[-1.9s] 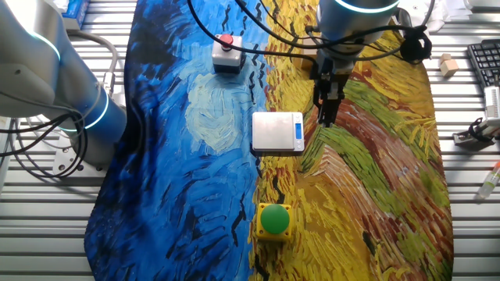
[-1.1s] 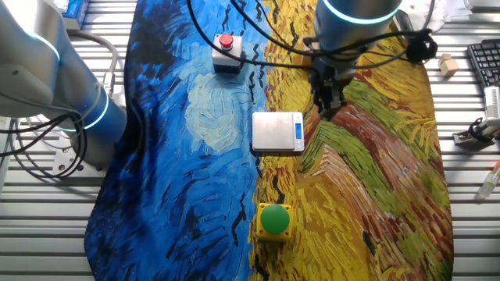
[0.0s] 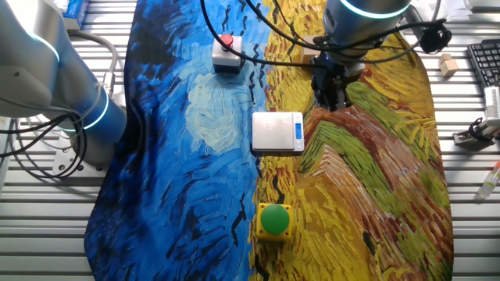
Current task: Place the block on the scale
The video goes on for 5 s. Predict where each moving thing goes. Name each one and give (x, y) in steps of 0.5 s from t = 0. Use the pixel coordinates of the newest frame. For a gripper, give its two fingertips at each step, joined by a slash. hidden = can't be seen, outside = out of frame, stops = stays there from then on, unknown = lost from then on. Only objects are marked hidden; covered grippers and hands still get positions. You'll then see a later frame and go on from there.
gripper: (319, 105)/(319, 105) (320, 103)/(320, 103) (321, 101)/(321, 101) (333, 87)/(333, 87) stops

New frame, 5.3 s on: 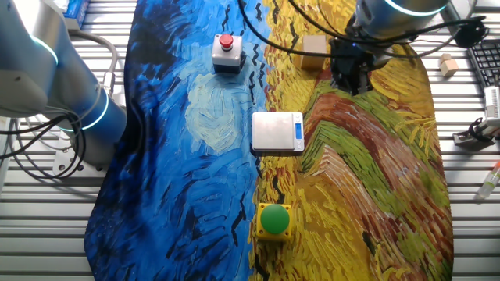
gripper: (335, 85)/(335, 85) (336, 81)/(336, 81) (338, 51)/(340, 58) (332, 26)/(333, 33) (327, 25)/(330, 37) (323, 22)/(329, 49) (319, 22)/(326, 56) (316, 25)/(323, 59) (315, 31)/(321, 58) (315, 33)/(320, 59) (314, 29)/(318, 54)

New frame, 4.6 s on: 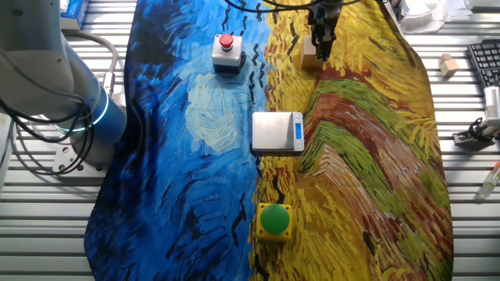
gripper: (315, 32)/(320, 58) (314, 28)/(318, 54) (314, 28)/(318, 54) (314, 28)/(318, 54) (314, 29)/(318, 54) (314, 28)/(318, 54) (314, 28)/(318, 54) (312, 37)/(315, 60) (312, 41)/(315, 59) (315, 38)/(318, 56) (312, 43)/(317, 62)

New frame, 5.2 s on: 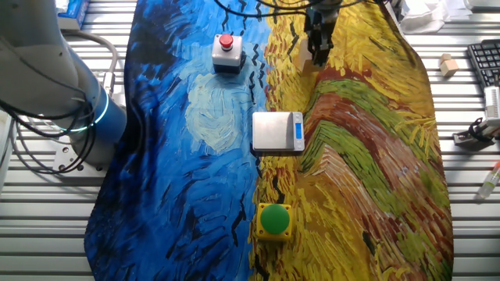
wooden block: (311, 56) (303, 65) (297, 71) (294, 75) (290, 79) (285, 85) (280, 91) (279, 96) (277, 100) (276, 104) (275, 108)
gripper: (311, 46)/(315, 64) (303, 53)/(308, 72) (296, 59)/(302, 79) (292, 64)/(299, 83) (288, 68)/(295, 87) (283, 74)/(291, 94) (279, 78)/(287, 98) (277, 84)/(286, 104) (274, 88)/(283, 108) (272, 92)/(281, 112) (272, 95)/(282, 115)

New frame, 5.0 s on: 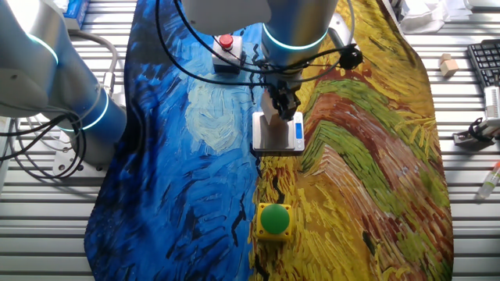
wooden block: (275, 108) (274, 116) (273, 117) stops
gripper: (272, 95)/(282, 115) (271, 103)/(281, 123) (270, 105)/(280, 125) stops

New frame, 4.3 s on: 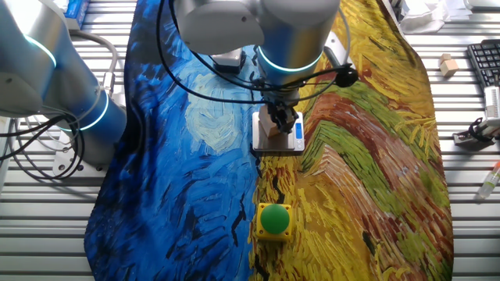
gripper: (270, 108)/(280, 127) (269, 108)/(280, 128) (270, 108)/(280, 128) (270, 109)/(280, 128) (269, 109)/(280, 128) (268, 109)/(280, 129) (268, 108)/(281, 131) (267, 106)/(283, 132) (266, 103)/(282, 129) (264, 94)/(284, 129) (268, 94)/(285, 125)

